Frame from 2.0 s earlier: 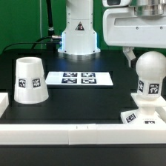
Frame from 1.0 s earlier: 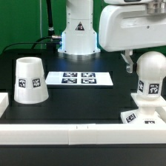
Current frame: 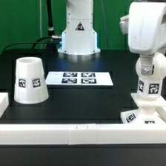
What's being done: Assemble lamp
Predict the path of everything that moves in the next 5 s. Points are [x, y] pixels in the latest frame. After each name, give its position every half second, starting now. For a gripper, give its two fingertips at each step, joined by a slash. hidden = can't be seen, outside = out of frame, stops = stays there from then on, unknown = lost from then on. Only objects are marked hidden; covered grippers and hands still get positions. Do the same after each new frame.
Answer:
gripper: [149, 73]/[157, 65] [159, 75]/[151, 66] [162, 78]/[143, 68] [159, 77]/[144, 69] [151, 77]/[151, 70] [146, 76]/[157, 71] [141, 74]/outside [138, 73]/outside [136, 73]/outside [140, 72]/outside [138, 71]/outside

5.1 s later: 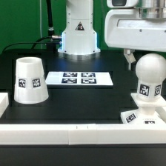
gripper: [137, 71]/outside [136, 74]/outside [140, 76]/outside [143, 78]/[163, 70] [152, 79]/[154, 70] [160, 80]/[150, 70] [161, 80]/[146, 70] [159, 79]/[148, 71] [151, 78]/[156, 72] [144, 76]/[161, 73] [138, 75]/[165, 74]

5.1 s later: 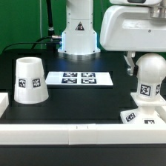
white lamp bulb: [151, 75] [149, 75] [150, 75] [149, 75] [146, 75] stops
white lamp base: [146, 114] [146, 114] [146, 114] [145, 113] [143, 113] stops
gripper: [137, 74]/[165, 75] [135, 73]/[165, 76] [137, 72]/[165, 77] [140, 71]/[163, 78] [146, 72]/[156, 80] [144, 67]/[162, 75] [131, 44]/[156, 46] [128, 44]/[155, 45] [88, 42]/[120, 40] [81, 44]/[116, 42] [78, 44]/[108, 43]

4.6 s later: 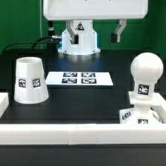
white lamp shade: [31, 81] [31, 81] [31, 81] [31, 81] [31, 81] [31, 81] [31, 81] [31, 81] [34, 79] [47, 71] [76, 50]
gripper: [78, 43]/[112, 42] [77, 44]/[108, 43] [45, 47]/[72, 43] [35, 46]/[62, 43] [32, 53]/[57, 49] [29, 60]/[53, 55] [30, 68]/[54, 62] [34, 69]/[50, 65] [42, 66]/[43, 66] [59, 59]/[61, 58] [83, 35]/[85, 35]

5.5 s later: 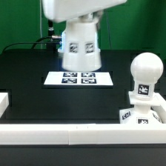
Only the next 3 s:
white lamp base: [142, 113] [142, 113] [142, 113] [144, 112] [143, 110] [142, 109] [142, 109]
white lamp shade: [82, 47] [126, 16] [153, 26] [154, 43] [149, 59] [147, 71] [146, 77]
gripper: [97, 28]/[98, 27] outside outside outside [160, 48]/[162, 47] [148, 46]/[163, 40] [141, 19]/outside

